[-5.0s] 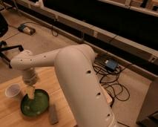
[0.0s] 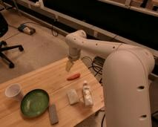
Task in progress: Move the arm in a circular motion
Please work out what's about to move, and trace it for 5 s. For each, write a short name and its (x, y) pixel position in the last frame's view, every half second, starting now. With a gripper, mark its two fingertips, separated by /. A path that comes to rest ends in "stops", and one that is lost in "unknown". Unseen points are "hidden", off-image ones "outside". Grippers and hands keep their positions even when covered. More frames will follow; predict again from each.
robot's right gripper: (68, 71)/(76, 60) (70, 70)/(78, 60) (62, 66)/(68, 54) (52, 72)/(54, 57) (50, 85)/(48, 68) (52, 84)/(52, 67) (63, 71)/(63, 57) (67, 70)/(66, 56) (61, 74)/(60, 60) (65, 75)/(65, 60) (74, 78)/(73, 63)

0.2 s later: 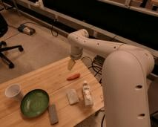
robot's right gripper: (70, 70)/(78, 59) (68, 68)/(76, 57) (56, 67)/(61, 54) (51, 77)/(50, 61) (51, 87)/(50, 69) (55, 79)/(55, 63) (64, 69)/(64, 55) (65, 72)/(65, 57) (62, 74)/(61, 60) (66, 77)/(65, 62) (75, 80)/(74, 64)

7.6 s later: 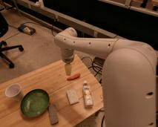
robot's right gripper: (68, 75)/(68, 61) (66, 75)/(66, 61) (78, 77)/(77, 63) (78, 82)/(75, 67) (61, 86)/(54, 70) (45, 98)/(33, 84) (40, 114)/(26, 99) (50, 111)/(39, 93) (67, 95)/(61, 77) (78, 79)/(75, 64) (73, 66)/(69, 53)

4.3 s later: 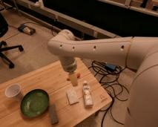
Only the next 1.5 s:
robot's right gripper: (75, 86)/(71, 70) (77, 69)/(74, 56) (68, 66)/(64, 53) (65, 70)/(60, 57)

